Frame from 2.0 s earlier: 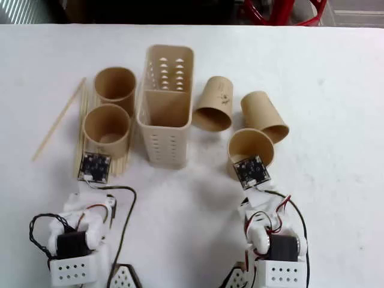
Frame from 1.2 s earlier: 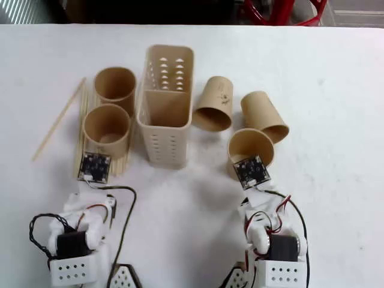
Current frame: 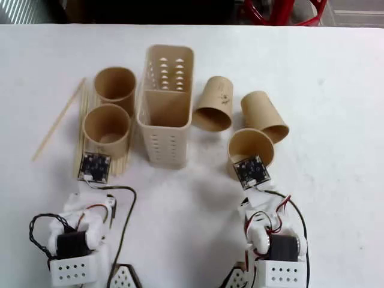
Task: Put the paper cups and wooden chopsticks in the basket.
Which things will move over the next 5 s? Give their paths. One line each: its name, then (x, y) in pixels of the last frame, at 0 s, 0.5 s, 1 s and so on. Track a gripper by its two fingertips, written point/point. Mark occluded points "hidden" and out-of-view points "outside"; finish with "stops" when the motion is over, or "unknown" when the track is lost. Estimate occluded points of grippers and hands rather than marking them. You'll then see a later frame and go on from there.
brown paper cup: (250, 154) (250, 154) (250, 154) (250, 154) (250, 154) (250, 155) (251, 138) (230, 109) (194, 79) (172, 63) (170, 67)
right gripper: (245, 203)/(251, 200) (239, 204)/(245, 201) (257, 188)/(267, 183) (274, 173)/(288, 165) (269, 155)/(289, 149) (263, 150)/(275, 147) (268, 138)/(273, 136) (248, 111)/(254, 109) (212, 81)/(217, 79) (194, 62)/(203, 59) (201, 60)/(223, 54)

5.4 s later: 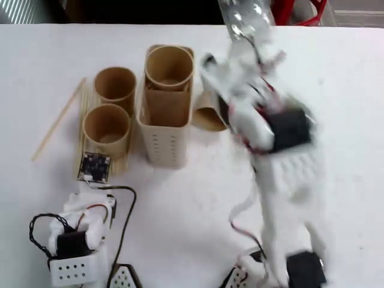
brown paper cup: hidden (264, 117) (264, 117) (262, 117) (259, 119) (260, 125) (243, 105) (183, 72) (161, 60) (169, 66) (169, 67)
right gripper: (208, 59)/(239, 50) (268, 126)/(292, 100) (277, 133)/(299, 108) (274, 127)/(291, 107) (271, 122)/(280, 113) (271, 119)/(275, 116) (256, 99)/(261, 96) (198, 67)/(203, 64) (173, 53)/(178, 48) (184, 60)/(195, 43) (209, 81)/(236, 56)

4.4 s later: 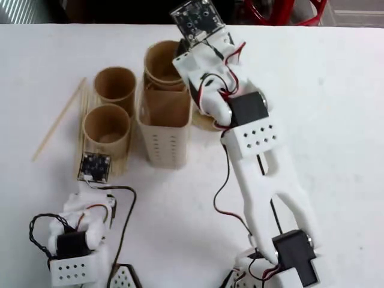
brown paper cup: (214, 104) (214, 104) (214, 104) (214, 104) (214, 104) (216, 103) (222, 109) (226, 111) stops
right gripper: (178, 55)/(185, 41) (209, 77)/(238, 51) (212, 100)/(232, 78) (213, 111)/(226, 92) (214, 102)/(226, 79) (220, 96)/(233, 72) (226, 101)/(239, 78) (233, 109)/(247, 86) (240, 119)/(257, 95) (241, 130)/(258, 108) (237, 128)/(255, 106)

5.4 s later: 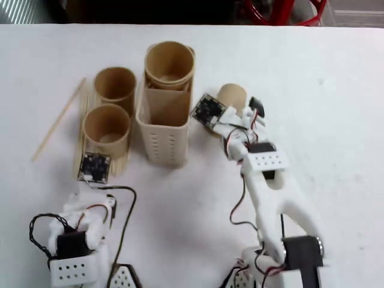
brown paper cup: (226, 111) (226, 112) (242, 113) (245, 113) (207, 97) (162, 70) (164, 62) (172, 59) (169, 62) stops
right gripper: (236, 120)/(253, 98) (238, 118)/(245, 112) (255, 115)/(260, 112) (260, 107)/(266, 102) (224, 88)/(230, 81) (176, 62)/(181, 59) (177, 56)/(182, 53) (185, 56)/(190, 53) (188, 58)/(205, 46) (225, 124)/(239, 115) (256, 181)/(267, 173)

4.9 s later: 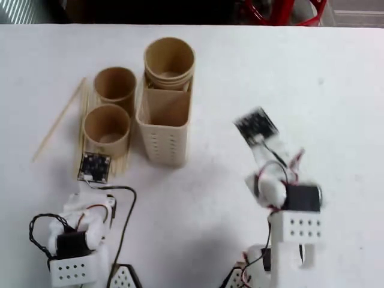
brown paper cup: (107, 131) (107, 131) (107, 131) (107, 131) (107, 131) (98, 124) (82, 113) (67, 101) (93, 45) (163, 32) (175, 45)
left gripper: (103, 199)/(109, 200) (73, 185)/(82, 187) (42, 170)/(54, 173) (33, 149)/(57, 152) (56, 127)/(85, 129) (65, 115)/(87, 117) (57, 107)/(71, 108) (50, 99)/(55, 99) (77, 59)/(82, 59) (146, 45)/(151, 46) (160, 56)/(165, 58)
right gripper: (255, 178)/(267, 170) (259, 193)/(269, 187) (263, 208)/(271, 204) (265, 215)/(272, 212) stops

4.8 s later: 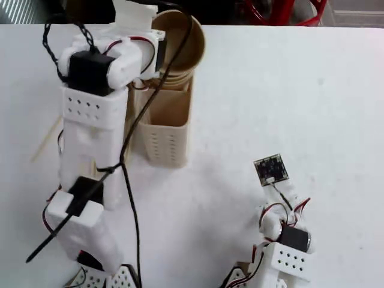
brown paper cup: (176, 43) (175, 47) (172, 51) (169, 54) (170, 56) stops
brown paper cup: (115, 92) (115, 92) (115, 92) (115, 92) (115, 92) (115, 92) (115, 92) (115, 92) (115, 92) (114, 92) (113, 76)
left gripper: (161, 55)/(166, 56) (160, 58)/(164, 59) (157, 60)/(161, 61) (153, 61)/(159, 62) (144, 57)/(160, 59) (101, 49)/(126, 49) (55, 50)/(83, 46) (73, 60)/(99, 57) (89, 73)/(114, 71) (100, 79)/(111, 79) (104, 73)/(108, 73)

